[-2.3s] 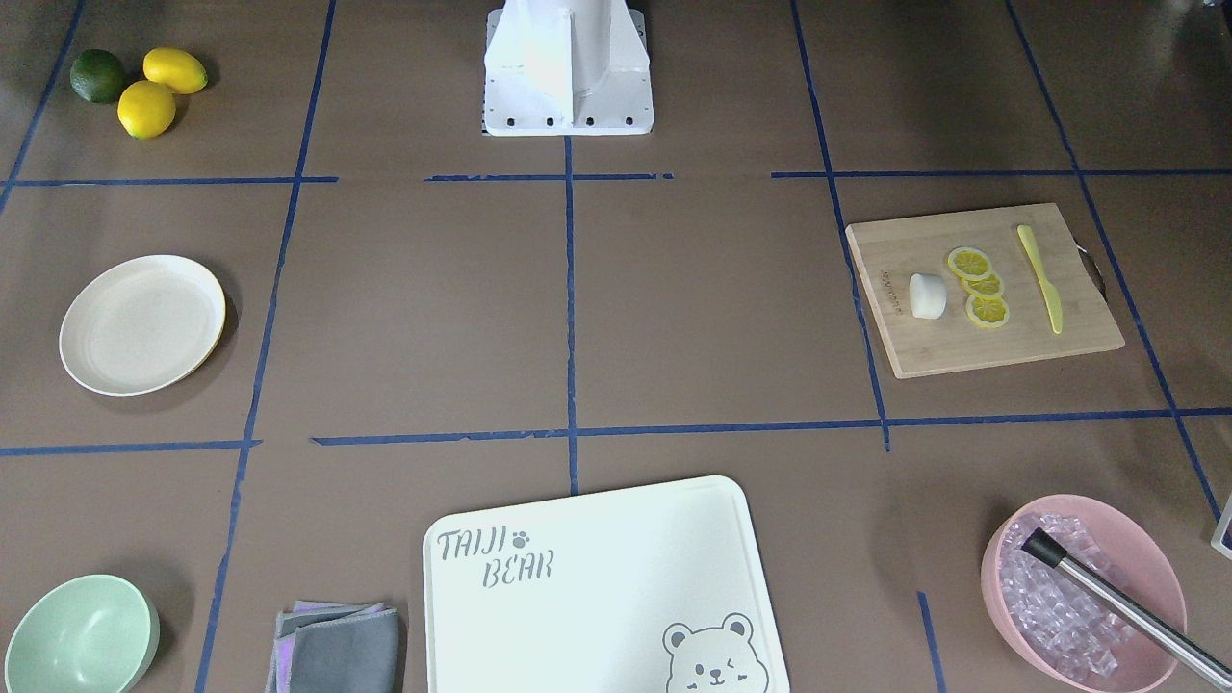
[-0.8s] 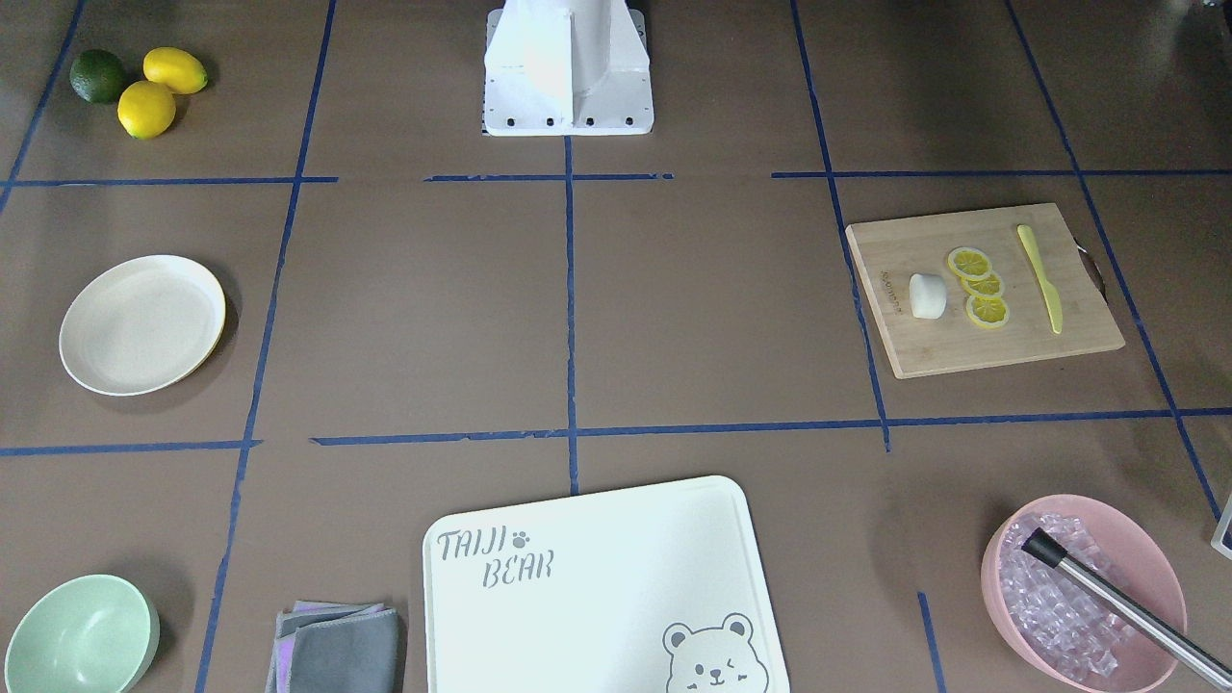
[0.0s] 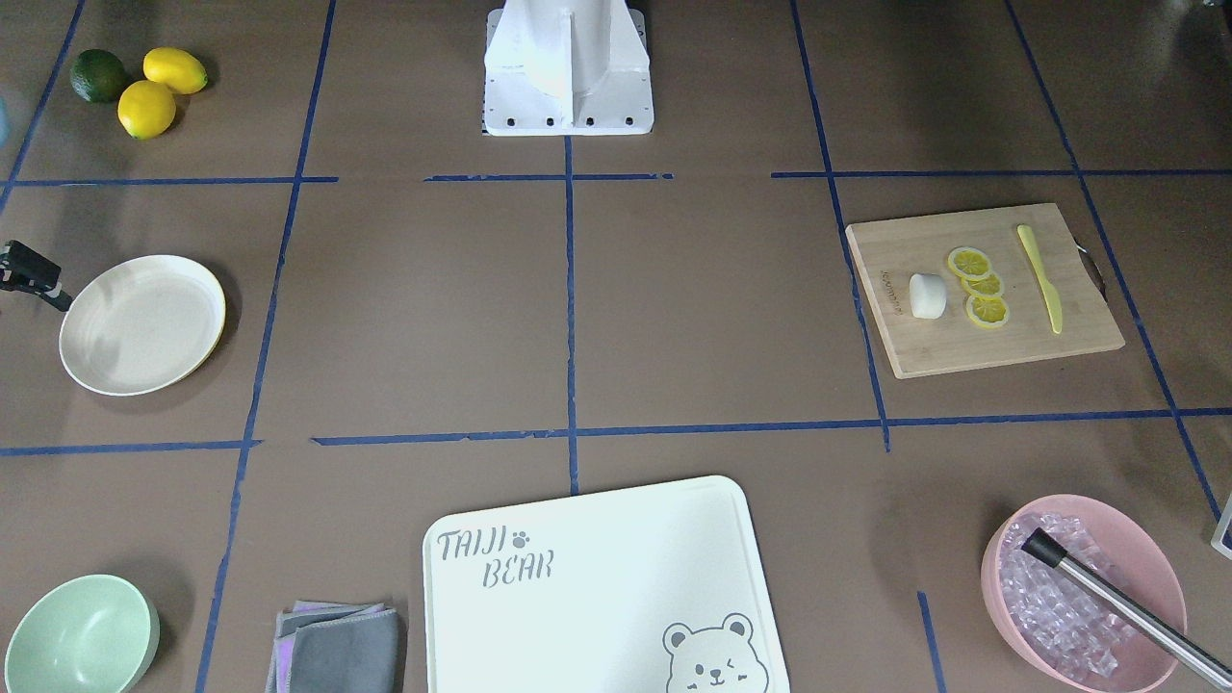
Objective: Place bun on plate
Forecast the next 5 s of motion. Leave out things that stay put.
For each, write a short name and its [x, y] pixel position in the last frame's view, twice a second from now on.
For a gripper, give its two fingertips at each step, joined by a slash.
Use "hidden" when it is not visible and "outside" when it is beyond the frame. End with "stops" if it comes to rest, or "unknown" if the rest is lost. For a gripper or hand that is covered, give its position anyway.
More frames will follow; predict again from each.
round white plate: [142, 323] [156, 327] [170, 330] [258, 330] [374, 328] [443, 322] [498, 314] [552, 307] [572, 304] stops
robot's right gripper: [63, 307]/outside [103, 319]/[41, 327] [112, 337]/[99, 337] [125, 338]/[122, 338] [266, 348]/[263, 349] [452, 329]/[449, 330] [499, 319]/[497, 320] [512, 313]/[496, 317] [487, 320]/[431, 328] [351, 271]/[277, 283] [93, 251]/[6, 275]

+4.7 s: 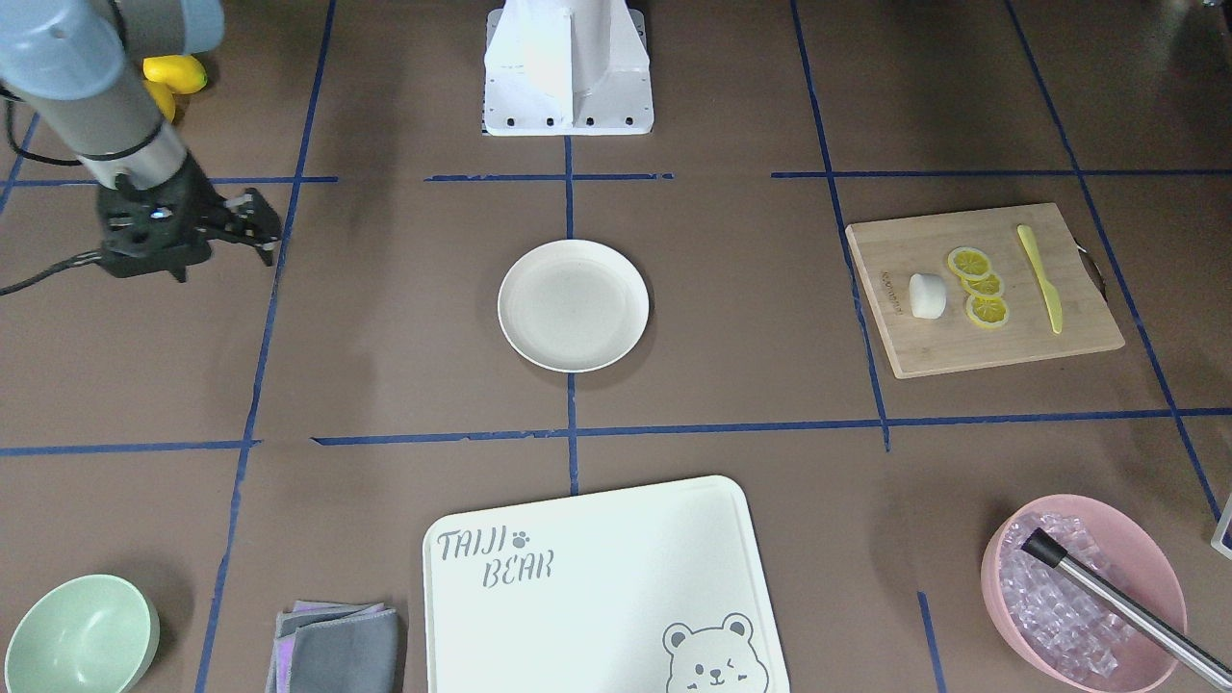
robot's left gripper: outside outside outside outside/[1187, 272] [1076, 308]/[1010, 295] [983, 314]/[920, 303] [972, 305]/[911, 295] [933, 300]/[905, 295] [912, 293]/[900, 291] [782, 286]/[770, 285] [611, 286]/[597, 288]
robot's right gripper: [265, 261]/[186, 276] [15, 245]/outside outside outside stops

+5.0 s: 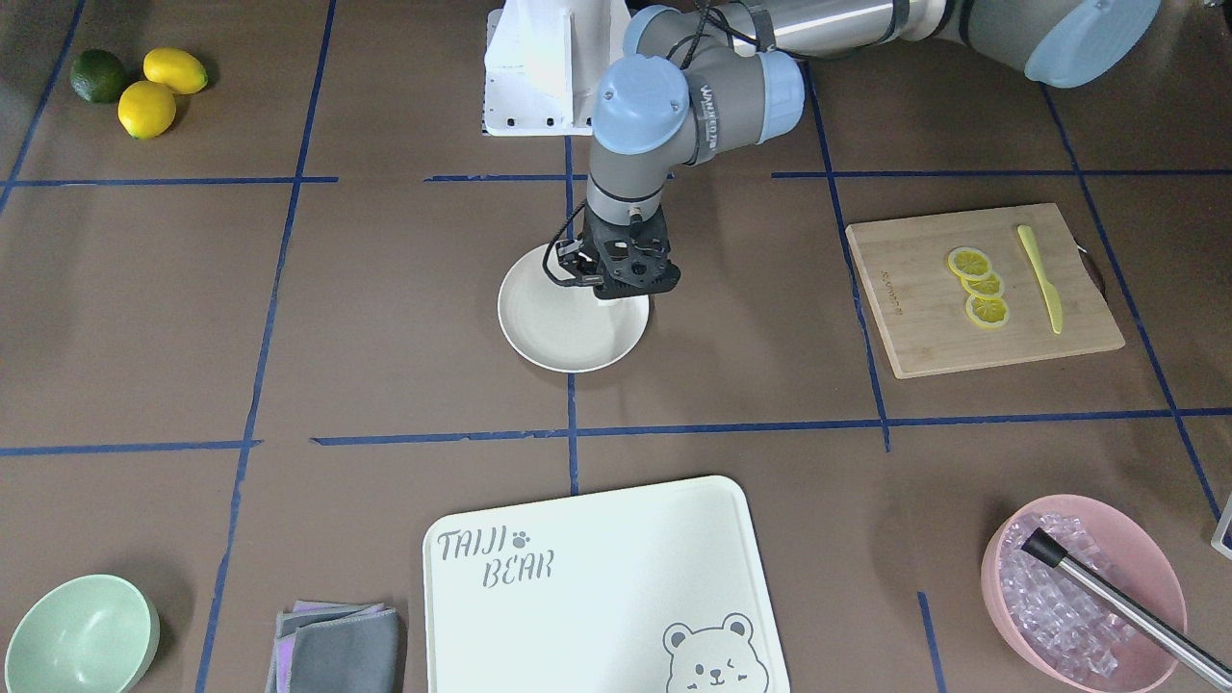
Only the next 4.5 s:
robot's left gripper: [618, 285]/[604, 287] [582, 297]/[564, 299] [582, 292]/[556, 295] [606, 288]/[544, 293] [748, 268]/[683, 261] [979, 251]/[910, 240] [1223, 236]/[1149, 229] outside outside outside

